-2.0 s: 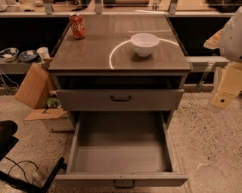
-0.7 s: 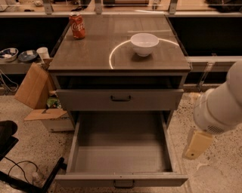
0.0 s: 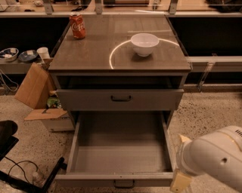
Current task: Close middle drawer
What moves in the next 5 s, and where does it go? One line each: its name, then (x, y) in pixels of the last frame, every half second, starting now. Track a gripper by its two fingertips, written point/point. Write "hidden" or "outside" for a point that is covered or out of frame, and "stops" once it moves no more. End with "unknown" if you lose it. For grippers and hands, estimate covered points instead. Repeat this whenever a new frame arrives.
gray drawer with black handle: (122, 149) (122, 149) (122, 149) (122, 149) (122, 149) (122, 147) (122, 145) (122, 141) (122, 138) (122, 135) (122, 132)
robot gripper: (180, 135)/(174, 191) (176, 164)/(170, 191) (173, 180)/(170, 191) (169, 186)/(168, 191) (163, 184)/(163, 189) (161, 181)/(160, 186) (160, 178)/(160, 183) (157, 167)/(156, 172) (154, 160)/(154, 165) (153, 154)/(152, 159) (150, 148)/(149, 153)

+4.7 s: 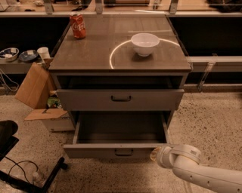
gray drawer with black handle: (122, 134) (122, 131) (122, 128) (122, 126) (122, 125) (122, 125) (122, 123) (122, 121) stops
robot gripper: (152, 152)/(152, 157) (149, 146)/(148, 151) (146, 140)/(145, 144) (144, 135)/(143, 140) (145, 135)/(144, 140) (145, 135)/(144, 140) (148, 129)/(142, 147) (152, 123)/(140, 154) (149, 125)/(141, 148) (145, 129)/(142, 138) (143, 126)/(142, 130)

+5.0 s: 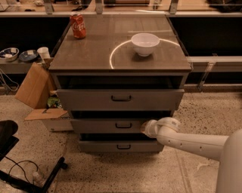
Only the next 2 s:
robot gripper: (143, 126)/(142, 130) (142, 126)/(142, 130) (145, 128)/(145, 133) (155, 135)/(155, 141) (175, 151)/(175, 157)

